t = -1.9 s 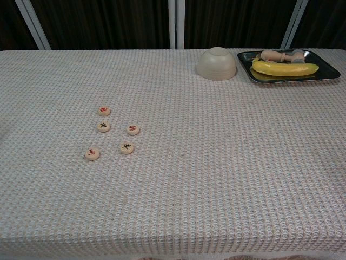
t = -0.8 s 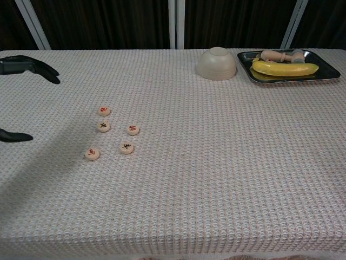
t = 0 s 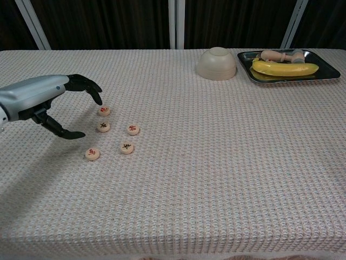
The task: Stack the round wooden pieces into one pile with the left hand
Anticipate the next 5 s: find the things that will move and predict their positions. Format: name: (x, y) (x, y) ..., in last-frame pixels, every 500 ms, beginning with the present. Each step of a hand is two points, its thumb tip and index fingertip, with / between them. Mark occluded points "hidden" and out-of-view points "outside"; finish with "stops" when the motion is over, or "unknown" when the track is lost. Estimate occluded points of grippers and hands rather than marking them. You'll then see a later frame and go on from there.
round wooden piece with black character: (103, 127) (103, 127) (103, 127) (102, 121) (99, 112) (101, 106) (103, 108) (104, 109) (104, 108) (104, 108) hidden
robot hand with black fingers: (85, 135)/(101, 105) (93, 135)/(105, 113) (102, 135)/(111, 119) (102, 128)/(107, 115) (99, 119)/(103, 107) (102, 112)/(105, 101) (104, 114)/(108, 103) (104, 114)/(110, 102) (102, 112)/(108, 101) (110, 106)/(117, 92) (124, 111)/(132, 95)

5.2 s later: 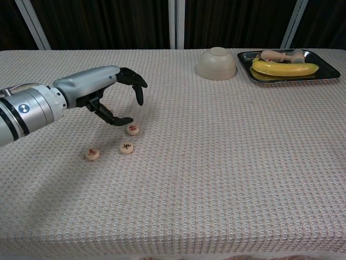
round wooden piece with red character: (133, 129) (133, 129) (133, 129) (129, 125) (120, 113) (107, 105) stops
robot hand with black fingers: (132, 120)/(141, 105) (131, 133)/(140, 119) (133, 138)/(139, 126) (131, 131)/(134, 121) (122, 119)/(126, 109) (110, 111)/(112, 101) (108, 112)/(111, 101) (105, 111)/(109, 101) (107, 111)/(113, 99) (110, 114)/(118, 102) (108, 118)/(116, 107)

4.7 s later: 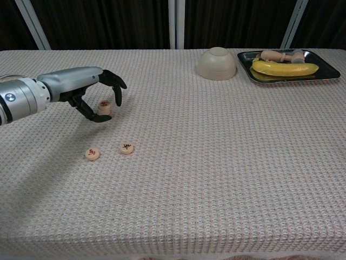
round wooden piece with black character: (126, 148) (126, 148) (126, 148) (126, 148) (126, 148) (126, 148) (126, 148) (126, 149) (119, 131) (106, 106) (100, 103)
robot hand with black fingers: (111, 118)/(119, 106) (107, 118)/(114, 107) (104, 119)/(110, 108) (117, 114)/(124, 101) (119, 138)/(131, 120) (121, 157)/(135, 136) (123, 157)/(131, 141) (124, 156)/(129, 143) (117, 138)/(122, 125) (104, 112)/(109, 100) (98, 109)/(102, 98)

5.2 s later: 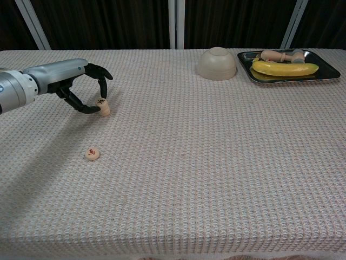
round wooden piece with red character: (92, 154) (92, 154) (92, 154) (92, 154) (92, 154) (92, 154) (92, 154) (92, 154) (92, 154) (90, 154) (66, 132)
robot hand with black fingers: (100, 109)/(104, 98) (98, 108)/(103, 97) (94, 106)/(103, 92) (81, 114)/(94, 93) (69, 139)/(77, 122) (75, 158)/(82, 141) (83, 165)/(90, 145) (90, 165)/(95, 146) (92, 163)/(95, 148) (90, 161)/(92, 148) (66, 139)/(69, 125)

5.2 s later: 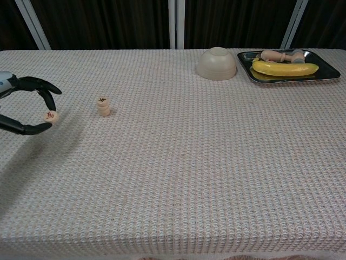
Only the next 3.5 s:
round wooden piece with red character: (51, 117) (80, 86) (96, 92) (101, 96) stops
robot hand with black fingers: (51, 125)/(54, 110) (81, 93)/(82, 81) (96, 98)/(97, 87) (101, 102)/(102, 91) (101, 103)/(101, 93) (100, 103)/(100, 93) (101, 104)/(102, 93) (97, 101)/(102, 89)

